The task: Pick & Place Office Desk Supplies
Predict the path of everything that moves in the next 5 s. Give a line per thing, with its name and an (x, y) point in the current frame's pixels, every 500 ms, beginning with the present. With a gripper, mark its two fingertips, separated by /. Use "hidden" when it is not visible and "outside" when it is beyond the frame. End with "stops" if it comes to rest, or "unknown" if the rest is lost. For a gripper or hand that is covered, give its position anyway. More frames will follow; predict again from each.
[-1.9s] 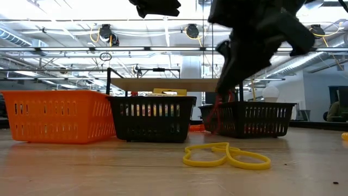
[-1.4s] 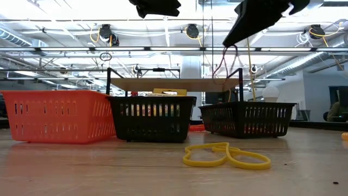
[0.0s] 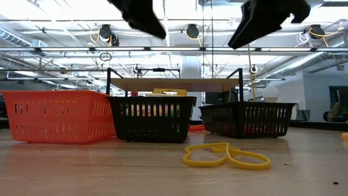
blue coil keychain: hidden hidden hidden hidden hidden hidden hidden (151, 85) (127, 47) (96, 34) (80, 74)
robot's left gripper: (166, 38)/(168, 36) (121, 78)/(122, 76) (108, 106)/(112, 104) (102, 118)/(109, 117) (102, 121)/(109, 119) (102, 131)/(110, 131) (111, 128)/(111, 128) (150, 83)/(150, 83) (118, 48)/(118, 48) (96, 33)/(96, 33) (93, 34)/(94, 26)
robot's right gripper: (232, 49)/(230, 47) (221, 49)/(217, 52) (224, 46)/(218, 49) (224, 46)/(218, 49) (224, 46)/(218, 49) (224, 46)/(219, 50) (222, 42)/(217, 46) (218, 32)/(214, 37) stops

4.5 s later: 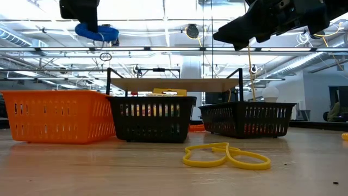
blue coil keychain: (97, 34) (82, 68) (61, 132) stops
yellow rubber band: (226, 156) (226, 156) (226, 156) (226, 156) (226, 156) (226, 156) (228, 151) (229, 142) (219, 147) (206, 154) (202, 156)
robot's left gripper: (96, 34)/(96, 33) (93, 34)/(94, 27) (104, 39)/(105, 32) (105, 10)/(108, 2) (107, 7)/outside (107, 7)/outside (105, 8)/(109, 0) stops
robot's right gripper: (218, 32)/(214, 37) (218, 31)/(214, 38) outside outside (263, 67)/(248, 75) (266, 103)/(246, 108) (236, 143)/(223, 142) (225, 150)/(217, 147) (220, 146)/(220, 146) (210, 46)/(210, 46) (233, 91)/(217, 94)

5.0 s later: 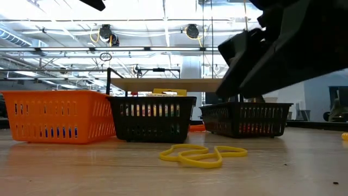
red rubber band: (247, 128) hidden hidden hidden hidden (247, 128) (247, 128) (247, 128) (247, 128) (245, 126) (239, 121)
yellow rubber band: (202, 156) (202, 156) (193, 150) (182, 143) hidden hidden hidden hidden hidden hidden hidden
black plastic basket: (246, 120) (246, 120) (246, 120) (246, 120) (246, 120) (246, 120) (246, 120) (246, 120) (246, 120) (251, 117) (264, 111)
robot's left gripper: (104, 9)/outside (104, 9)/(108, 0) (104, 9)/(108, 0) (106, 7)/outside (112, 6)/outside (152, 13)/(159, 9) (166, 37)/(174, 34) (191, 21)/(198, 18) (190, 25)/(198, 23) stops
robot's right gripper: (234, 92)/(216, 94) (226, 116)/(199, 115) (225, 177)/(203, 164) (191, 146)/(191, 146) outside (235, 27)/(235, 27) (256, 99)/(255, 99) (245, 79)/(241, 84) (248, 92)/(247, 92) (253, 99)/(253, 99) (265, 122)/(265, 122)

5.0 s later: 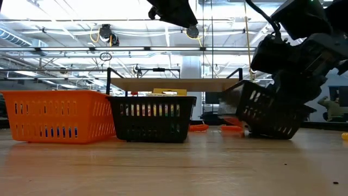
red rubber band: (239, 121) hidden hidden hidden (285, 132) hidden hidden (262, 132) stops
black plastic basket: (264, 111) (276, 113) (277, 116) (279, 118) (280, 117) (282, 110) (276, 115) (270, 119) stops
robot's left gripper: (190, 25)/(198, 23) (190, 26)/(197, 24) (190, 26)/(197, 24) (190, 34)/(196, 30) (186, 39)/(192, 36) stops
robot's right gripper: (265, 122)/(265, 122) (284, 114)/(284, 114) (257, 72)/(257, 72) (234, 75)/(234, 77) (236, 102)/(238, 102) (239, 127)/(241, 126) (236, 129)/(238, 128) (236, 127)/(236, 127) (238, 114)/(238, 113) (242, 117)/(236, 113) (242, 128)/(236, 123)

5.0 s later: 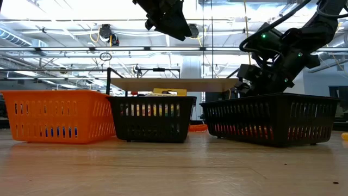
orange coil keychain: (345, 136) (345, 136) (345, 136) (345, 136) (345, 136) hidden hidden (338, 104) (316, 74) (279, 25) (262, 4)
robot's left gripper: (186, 39)/(192, 36) (186, 39)/(192, 36) (186, 39)/(192, 36) (187, 39)/(193, 35) (191, 35)/(197, 29) (190, 36)/(197, 29) (191, 32)/(198, 24) (191, 32)/(198, 24) (194, 29)/(200, 20) outside outside
robot's right gripper: (242, 128)/(236, 123) (242, 123)/(238, 121) (270, 95)/(267, 95) (315, 107)/(310, 109) outside outside outside outside (324, 35)/(323, 35) outside outside

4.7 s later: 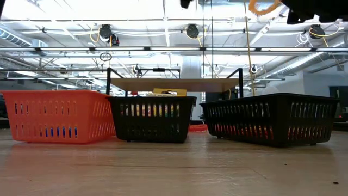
orange coil keychain: (265, 5) (259, 3) (254, 2) (252, 1) (250, 1) (248, 2) (246, 2) (246, 2) (248, 2) (208, 6) (159, 11)

